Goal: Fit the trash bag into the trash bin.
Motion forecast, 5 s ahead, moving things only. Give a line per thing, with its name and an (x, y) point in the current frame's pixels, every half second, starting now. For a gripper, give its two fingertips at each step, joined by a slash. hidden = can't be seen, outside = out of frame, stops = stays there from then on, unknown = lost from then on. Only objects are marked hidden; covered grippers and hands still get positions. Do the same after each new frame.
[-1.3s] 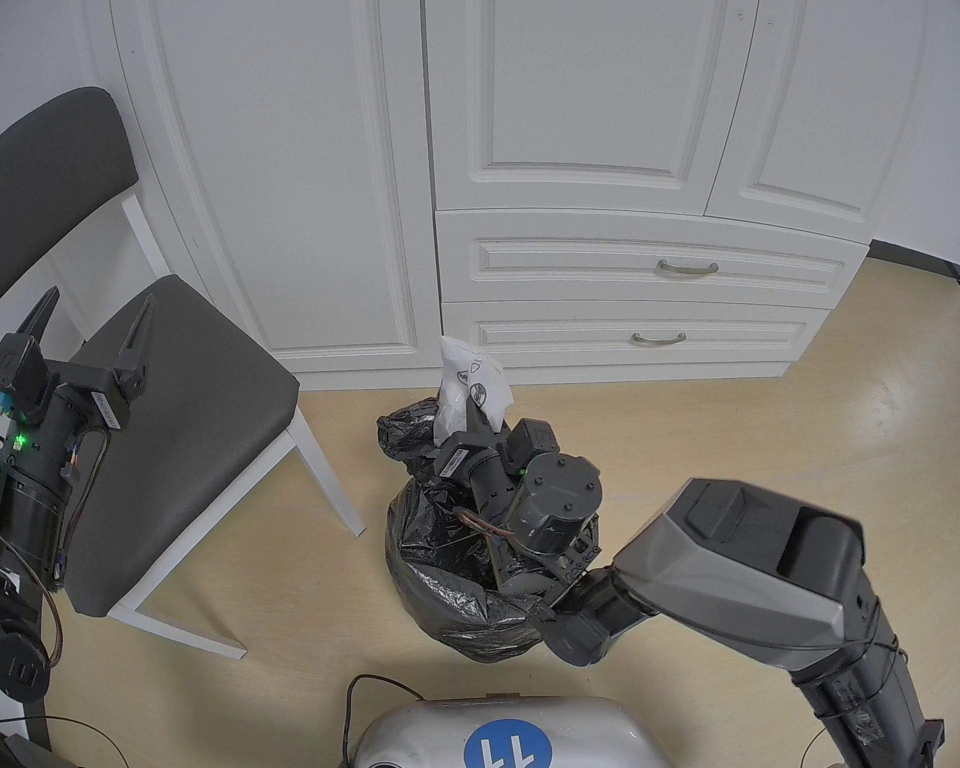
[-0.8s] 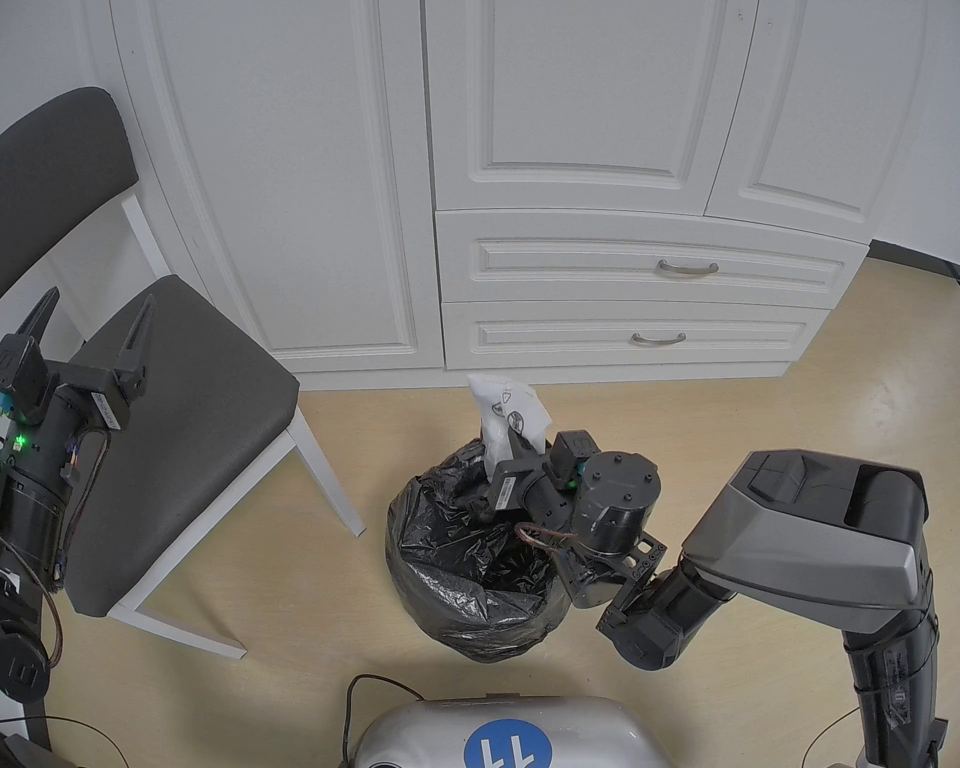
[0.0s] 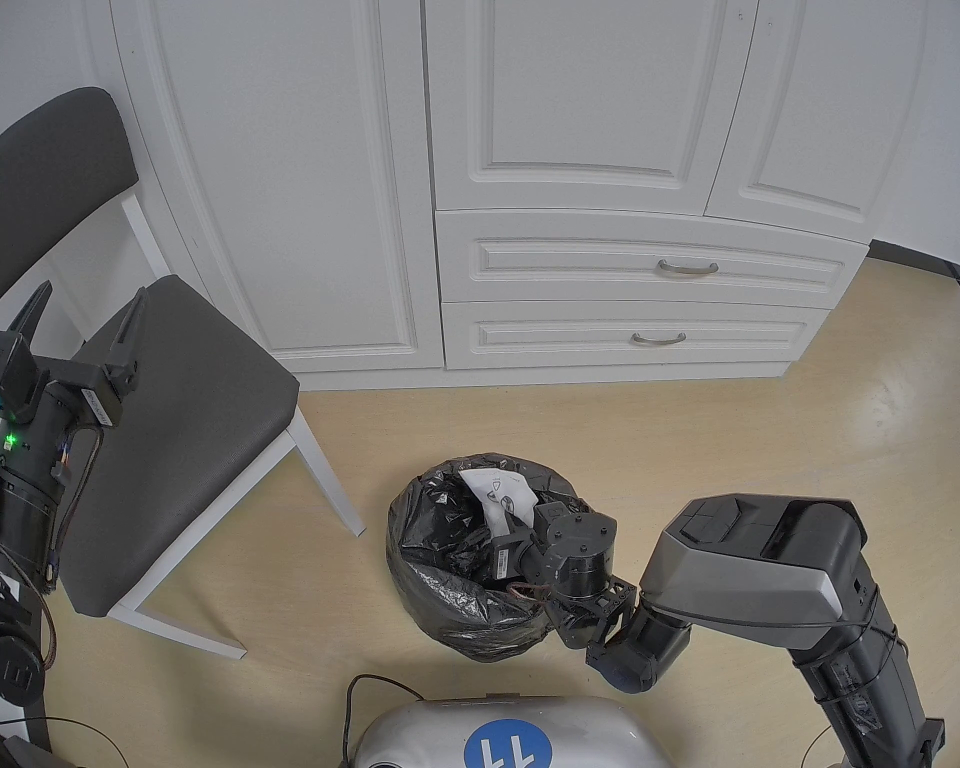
robot's left gripper: (49, 290)/(141, 297) (48, 289)/(140, 296) (50, 292)/(142, 299) (51, 292)/(142, 300) (51, 293)/(142, 301) (54, 296)/(146, 305) (61, 316)/(152, 327) (3, 345)/(81, 345) outside outside outside/(54, 634)
robot's right gripper: (510, 508)/(516, 506) (512, 529)/(518, 529) (494, 504)/(500, 504) (500, 504)/(506, 504) (469, 494)/(532, 492) (477, 486)/(550, 480) (610, 430)/(689, 414) (836, 345)/(900, 352) outside outside outside

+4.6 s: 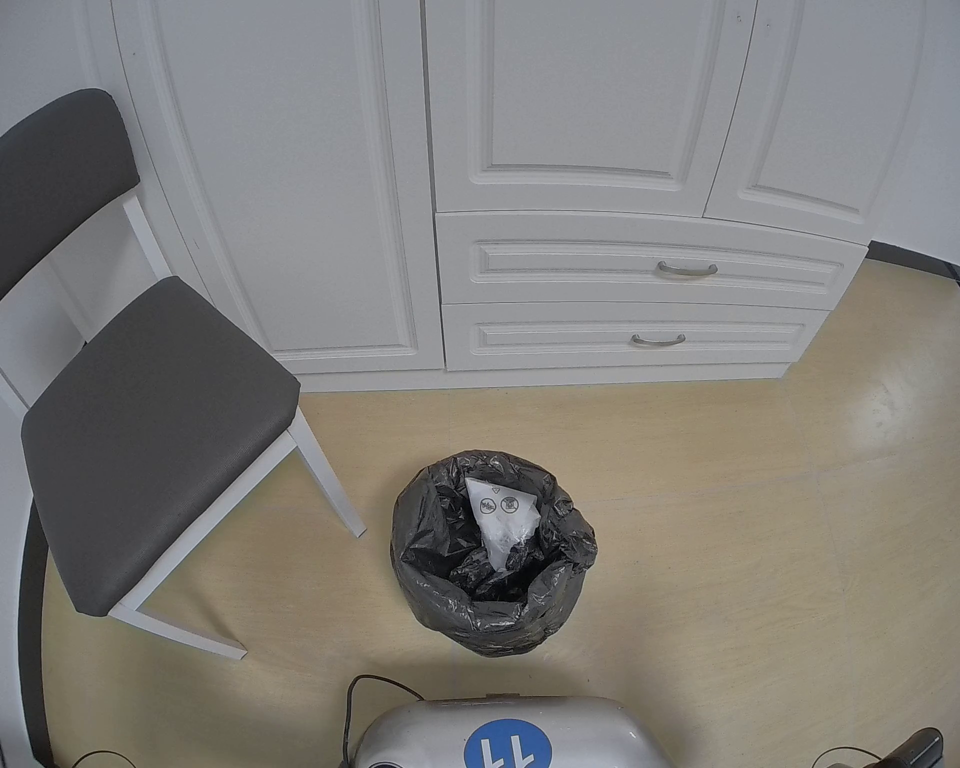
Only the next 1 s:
robot's left gripper: outside (10, 635)/(70, 648) (37, 644)/(104, 675)
robot's right gripper: outside outside (929, 620)/outside

